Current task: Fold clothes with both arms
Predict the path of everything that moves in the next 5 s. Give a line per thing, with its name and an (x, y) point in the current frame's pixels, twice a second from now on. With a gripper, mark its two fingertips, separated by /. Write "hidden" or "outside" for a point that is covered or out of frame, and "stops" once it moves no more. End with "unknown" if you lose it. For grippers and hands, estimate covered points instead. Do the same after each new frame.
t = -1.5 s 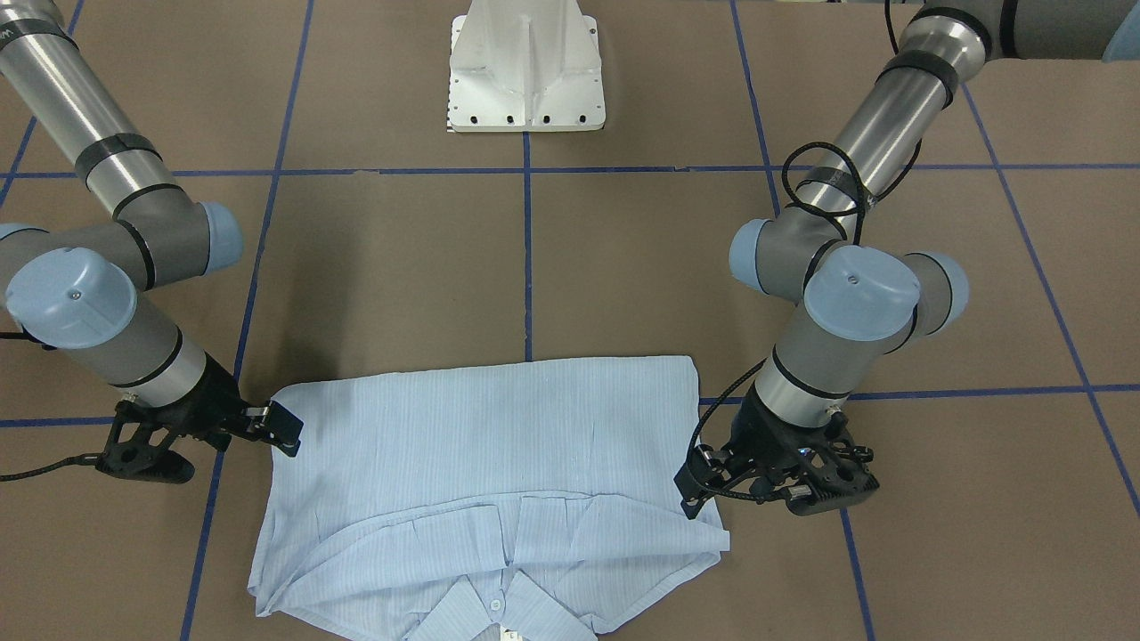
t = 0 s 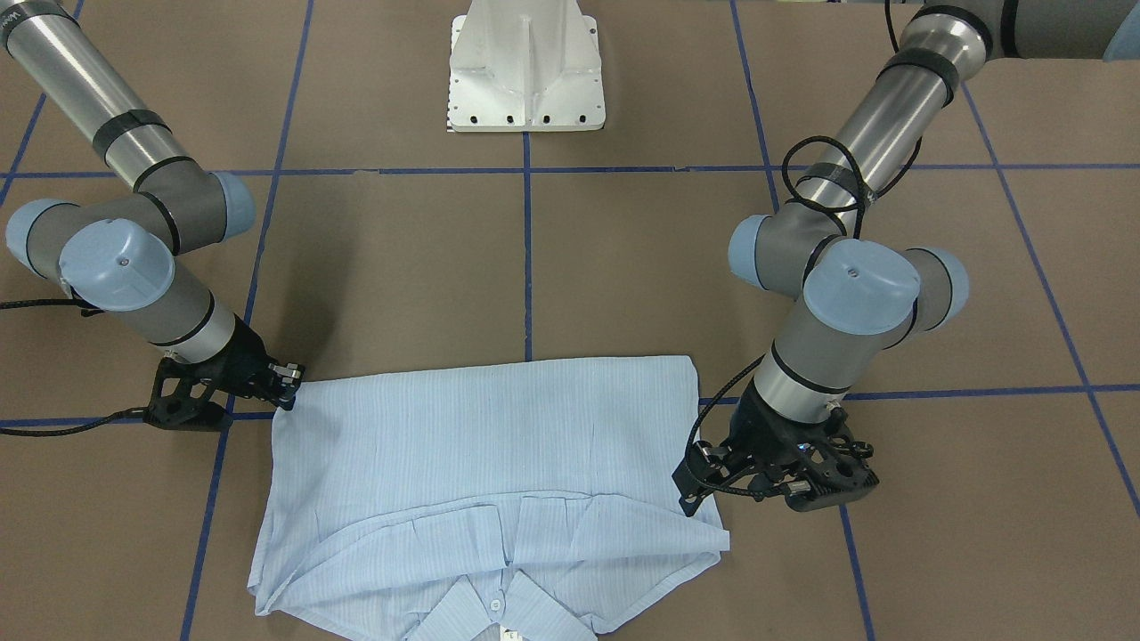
light blue striped shirt: (488, 499) (437, 460) (387, 418) (343, 325) (319, 261) (326, 251) stops
robot's left gripper: (750, 496)/(687, 508) (750, 496)/(686, 508) (744, 494)/(680, 506) (737, 488)/(674, 501) (747, 476)/(686, 487) (741, 469)/(679, 478) (642, 393)/(581, 393) (574, 321)/(516, 320) (557, 301)/(499, 299) (541, 281)/(484, 279) (537, 264)/(480, 264)
robot's right gripper: (290, 405)/(289, 405) (275, 370)/(275, 370) (212, 274)/(212, 274) (209, 144)/(209, 144) (276, 64)/(275, 65) (305, 56)/(282, 73) (293, 98)/(251, 128) (228, 127)/(185, 161) (179, 126)/(136, 163) (151, 132)/(110, 169) (153, 138)/(111, 176)

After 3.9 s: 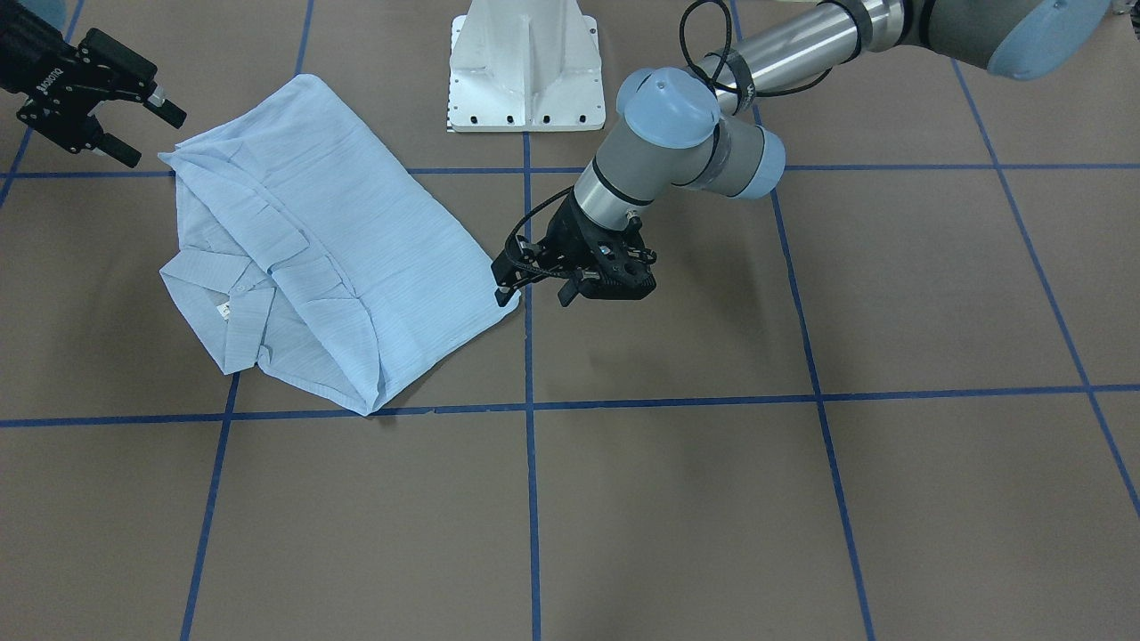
light blue striped shirt: (326, 251) (326, 251) (326, 251) (326, 251) (326, 251) (326, 251) (326, 251) (326, 251) (326, 251) (363, 276) (418, 321)
robot's left gripper: (559, 303)/(502, 302) (543, 284)/(486, 283) (537, 266)/(480, 266) (535, 261)/(480, 264) (526, 274)/(471, 279) (523, 282)/(470, 288) (523, 286)/(476, 291) (520, 289)/(481, 293) (505, 292)/(494, 294) (522, 326)/(522, 326) (615, 420)/(615, 420)
robot's right gripper: (184, 125)/(141, 162) (154, 131)/(112, 168) (152, 137)/(110, 175) (153, 140)/(111, 178) (154, 143)/(112, 181) (154, 146)/(112, 183) (154, 146)/(112, 183) (153, 146)/(111, 183) stops

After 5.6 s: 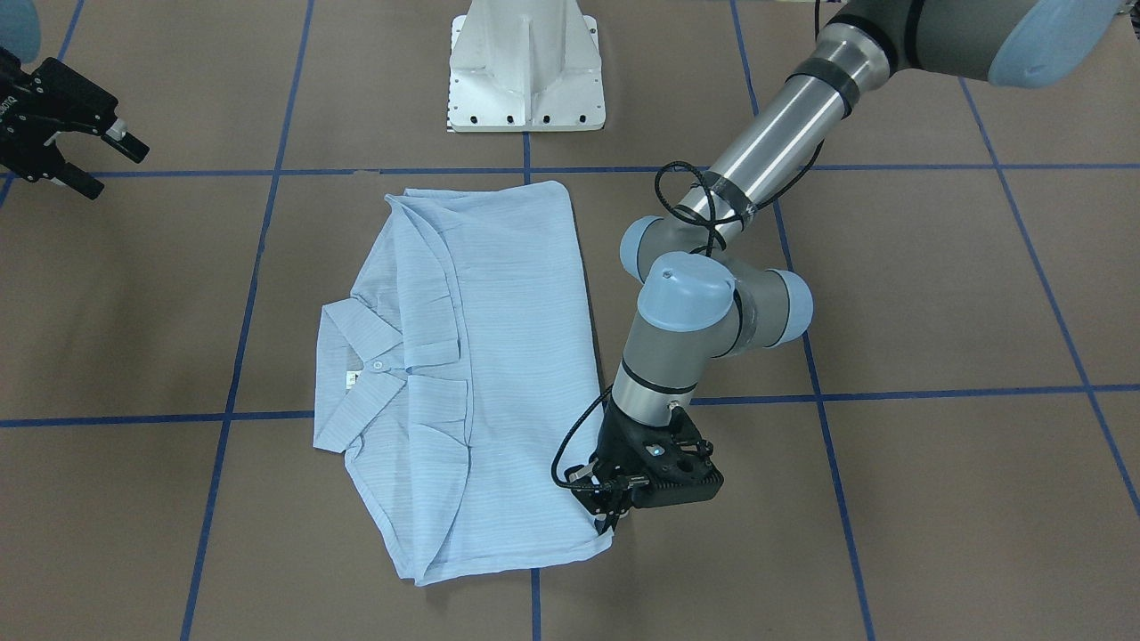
robot's left gripper: (604, 528)/(603, 528) (607, 548)/(593, 550) (628, 542)/(566, 550) (672, 503)/(605, 509) (731, 434)/(666, 436) (765, 370)/(698, 369) (767, 364)/(700, 362) (764, 365)/(698, 363) stops
robot's right gripper: (144, 160)/(102, 194) (142, 165)/(99, 198) (142, 173)/(98, 205) (197, 203)/(149, 231) (300, 241)/(242, 261) (414, 246)/(350, 259) (462, 234)/(400, 245) (455, 239)/(396, 250) (452, 239)/(395, 250) (451, 239)/(395, 251) (442, 244)/(385, 256)

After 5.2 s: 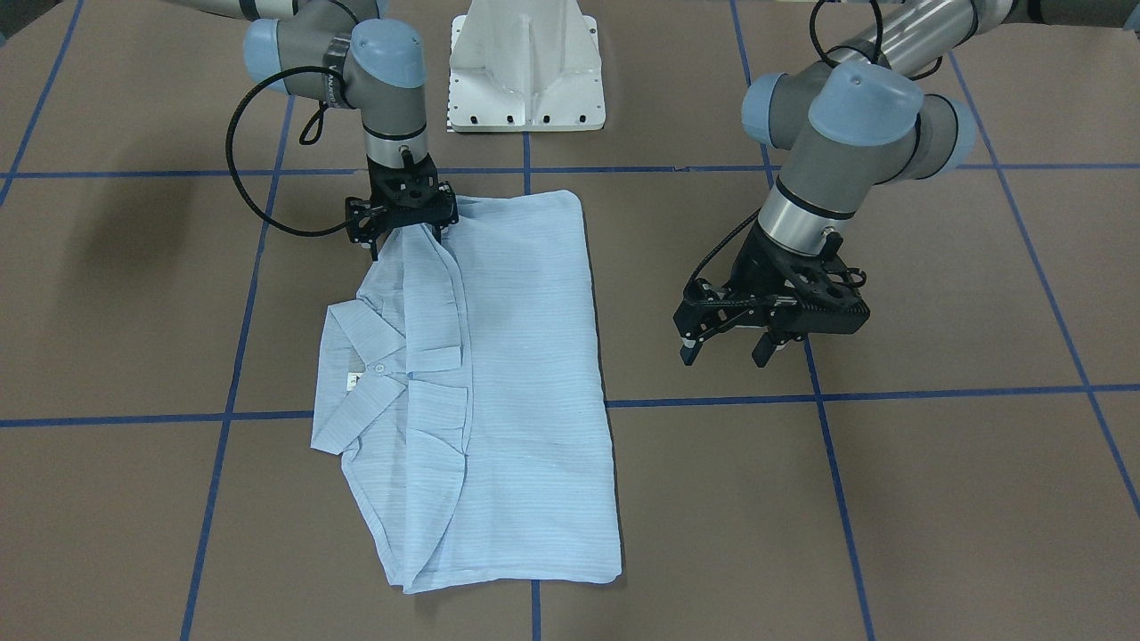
robot's left gripper: (754, 364)/(687, 361) (745, 360)/(679, 358) (741, 359)/(675, 355) (740, 359)/(674, 356) (741, 368)/(676, 363) (742, 371)/(677, 366) (740, 372)/(676, 367) (734, 371)/(670, 365) (709, 366)/(643, 358) (690, 360)/(623, 352) (654, 321)/(590, 310)
robot's right gripper: (434, 247)/(377, 259) (380, 254)/(320, 265) (310, 251)/(245, 261) (369, 270)/(302, 285) (411, 308)/(346, 325) (414, 328)/(351, 345) (417, 329)/(356, 346) (408, 332)/(347, 350) (328, 358)/(262, 378) (266, 374)/(193, 399) (288, 353)/(216, 381)

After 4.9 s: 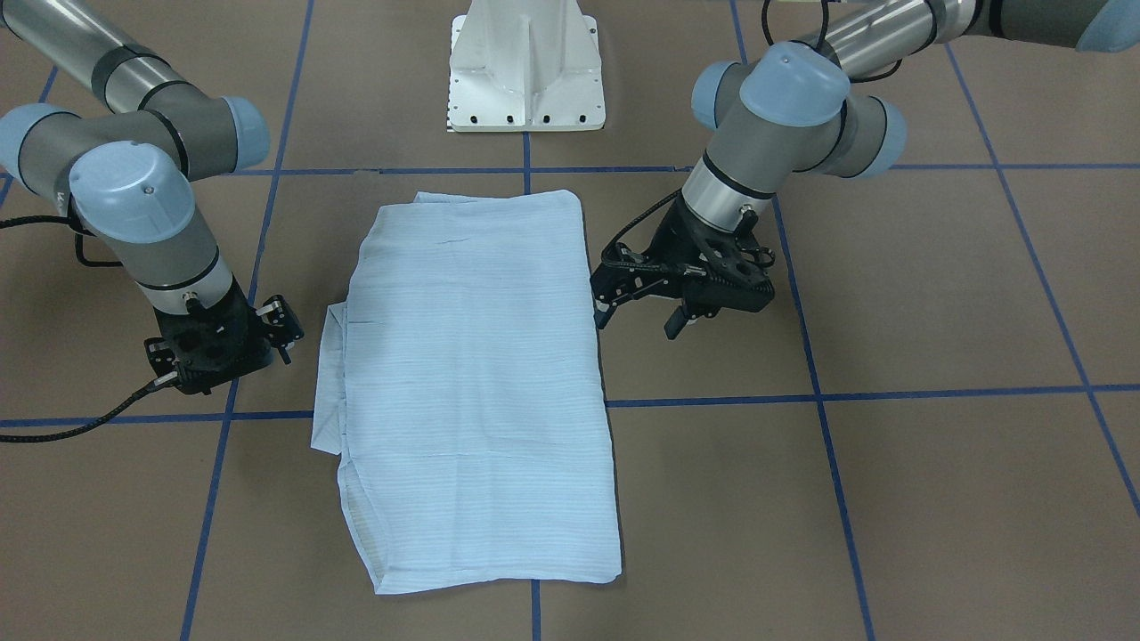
robot's left gripper: (666, 336)/(601, 326) (608, 248)/(550, 242) (591, 202)/(538, 202) (595, 200)/(546, 203) (590, 202)/(547, 205) (587, 206)/(548, 209) (581, 208)/(549, 210) (580, 209)/(551, 211) (582, 210)/(552, 212) (572, 211)/(557, 211) (560, 210)/(560, 210)
robot's right gripper: (284, 361)/(211, 389) (304, 311)/(231, 335) (334, 255)/(264, 272) (347, 240)/(279, 256) (349, 240)/(281, 256) (348, 240)/(280, 256) (347, 241)/(279, 256) (347, 241)/(279, 256) (346, 241)/(278, 256) (346, 240)/(278, 256) (352, 235)/(284, 249)

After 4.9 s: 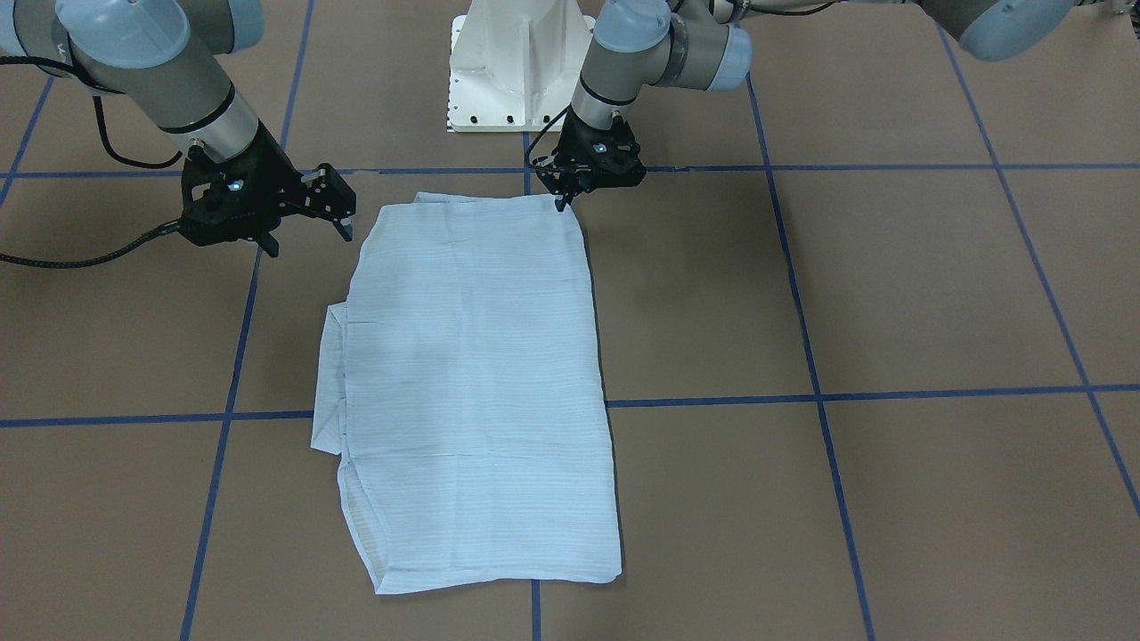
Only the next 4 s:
robot's right gripper: (349, 237)/(281, 252) (395, 219)/(332, 220) (448, 203)/(396, 189) (452, 215)/(408, 193) (448, 217)/(405, 193) (445, 220)/(402, 196) (440, 220)/(409, 202) (435, 218)/(416, 207) (429, 211)/(427, 210)

